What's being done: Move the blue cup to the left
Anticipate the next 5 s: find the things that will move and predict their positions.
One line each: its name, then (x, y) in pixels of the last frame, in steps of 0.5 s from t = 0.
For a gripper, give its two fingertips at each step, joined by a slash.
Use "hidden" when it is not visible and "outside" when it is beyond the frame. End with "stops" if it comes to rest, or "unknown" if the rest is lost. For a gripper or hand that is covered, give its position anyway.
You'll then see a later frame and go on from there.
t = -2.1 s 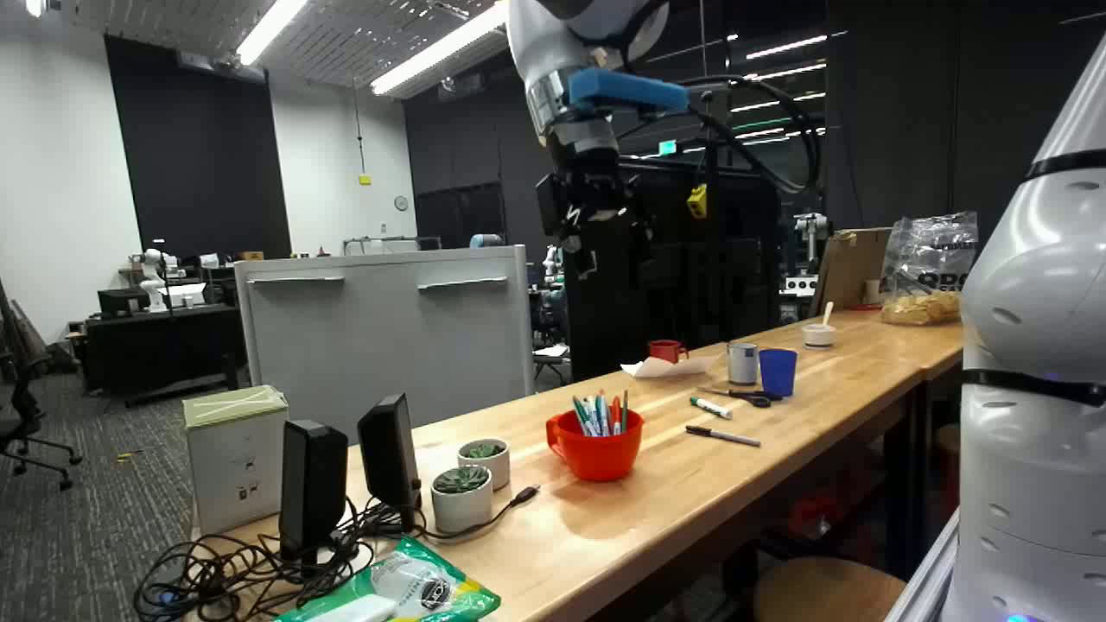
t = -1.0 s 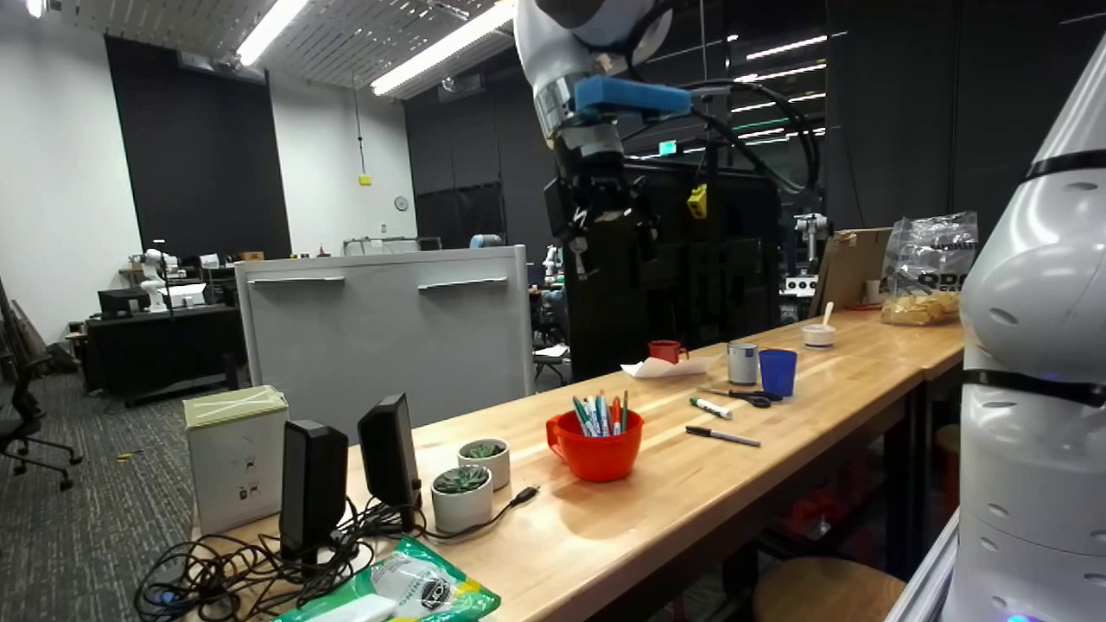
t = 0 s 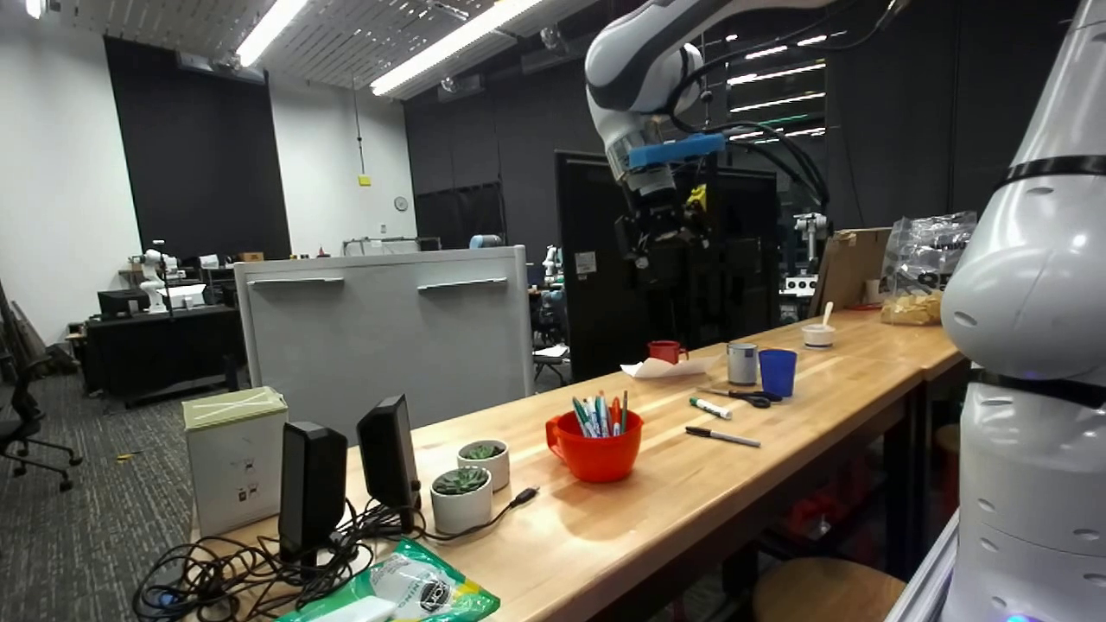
gripper: (701, 269)/(655, 283) (712, 267)/(665, 281) (706, 271)/(661, 284) (708, 288)/(667, 297) (724, 304)/(685, 314) (728, 307)/(689, 318) (718, 324)/(677, 327) (728, 338)/(689, 337) stops

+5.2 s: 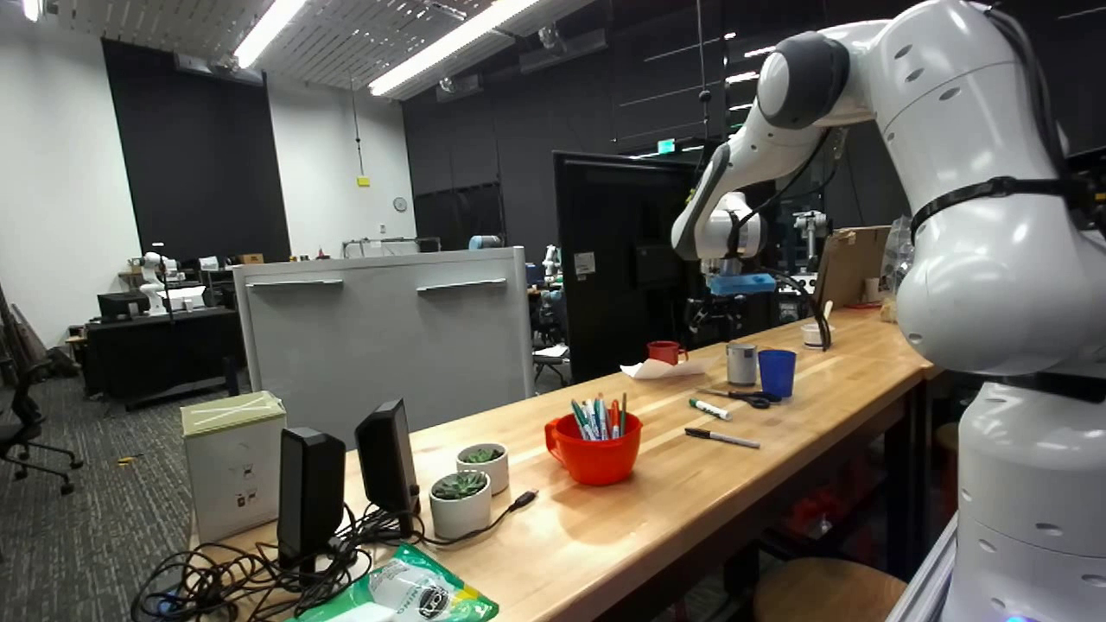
blue plastic cup: (778, 373) (778, 373) (778, 373) (778, 373) (777, 374) (769, 376) (764, 371) (748, 354) (711, 377) (675, 401) (654, 421)
gripper: (730, 338)/(698, 341) (749, 337)/(719, 344) (773, 343)/(741, 351) (781, 355)/(749, 364) (774, 363)/(747, 370) (757, 369)/(748, 371) (751, 365)/(749, 366) (737, 346)/(736, 347) (700, 319)/(699, 319) (665, 325)/(665, 326) (680, 389)/(684, 402)

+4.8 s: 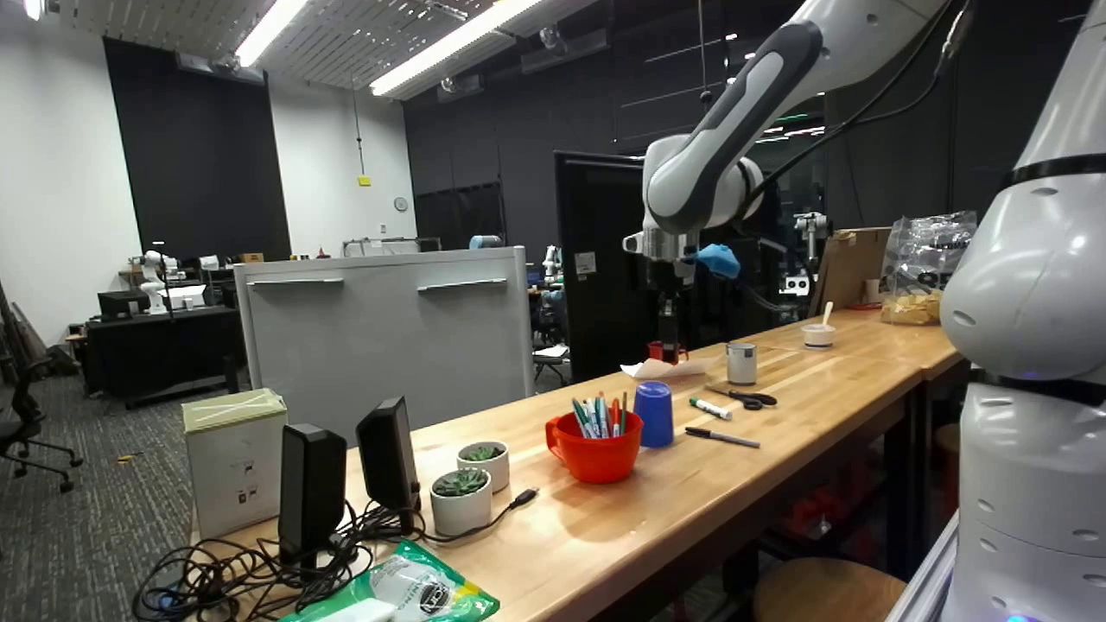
gripper: (667, 354)/(667, 361) (669, 420)/(681, 447) (602, 451)/(594, 489) (546, 422)/(511, 448) (546, 424)/(509, 449) (571, 391)/(534, 408) (613, 357)/(577, 371) (644, 347)/(608, 360) (659, 354)/(626, 363) (672, 380)/(638, 384) (683, 401)/(648, 400)

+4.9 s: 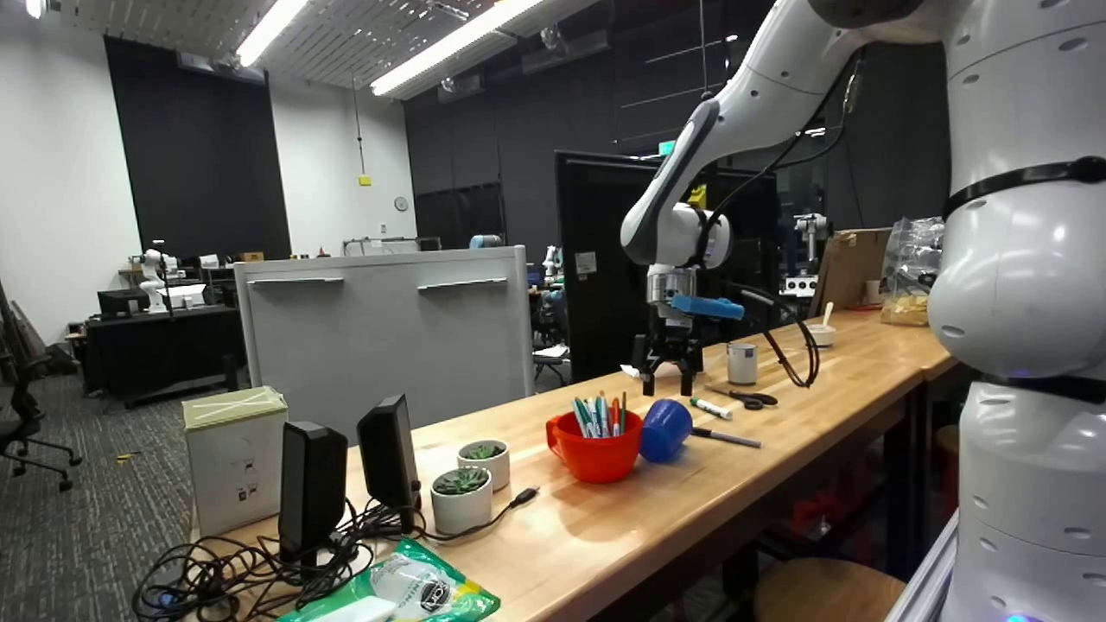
blue plastic cup: (665, 430) (665, 430) (667, 432) (656, 415) (645, 397) (608, 365) (569, 399) (552, 417) stops
gripper: (684, 398)/(649, 398) (677, 419)/(642, 410) (677, 431)/(649, 420) (660, 423)/(653, 421) (638, 401)/(635, 400) (590, 359)/(588, 360) (529, 324)/(527, 325) (525, 329)/(517, 335) (530, 335)/(512, 351) (542, 331)/(515, 355) (536, 341)/(501, 371)

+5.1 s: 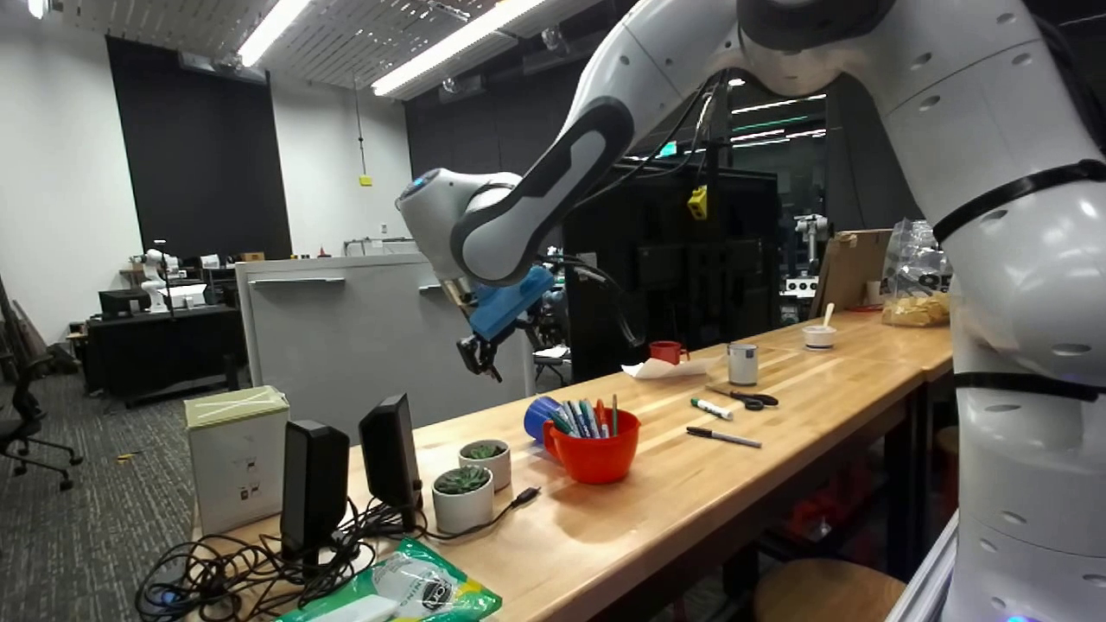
blue plastic cup: (546, 422) (546, 422) (546, 422) (546, 422) (546, 422) (546, 422) (546, 422) (553, 419) (564, 414) stops
gripper: (533, 347)/(498, 379) (523, 356)/(487, 388) (523, 355)/(486, 387) (533, 351)/(499, 382) (533, 358)/(502, 389) (549, 366)/(519, 397) (571, 367)/(544, 400) (584, 364)/(560, 399) (584, 375)/(572, 394) (574, 383)/(574, 384) (577, 374)/(565, 392)

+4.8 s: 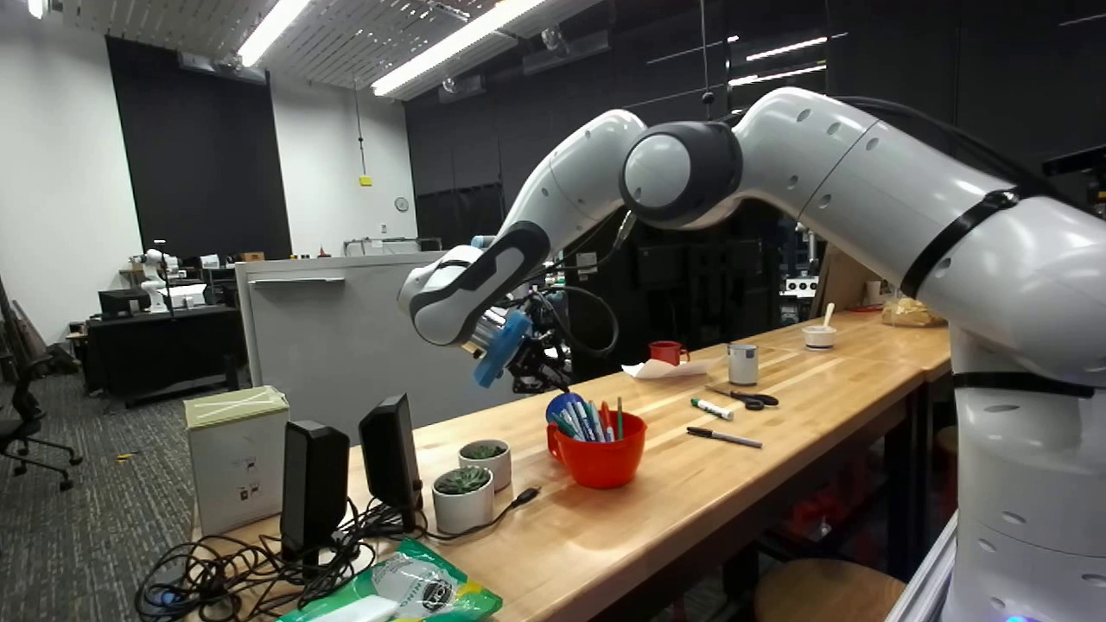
blue plastic cup: (567, 416) (563, 422) (560, 427) (564, 427) (562, 425) (551, 418) (520, 394) (501, 389) (498, 404) (495, 412) (494, 413)
gripper: (576, 378)/(569, 389) (579, 370)/(558, 400) (582, 375)/(556, 413) (584, 391)/(566, 418) (576, 403)/(572, 409) (566, 399)/(564, 401) (533, 374)/(531, 376) (515, 372)/(513, 373) (518, 395)/(516, 395) (516, 405)/(514, 405) (520, 407)/(504, 407)

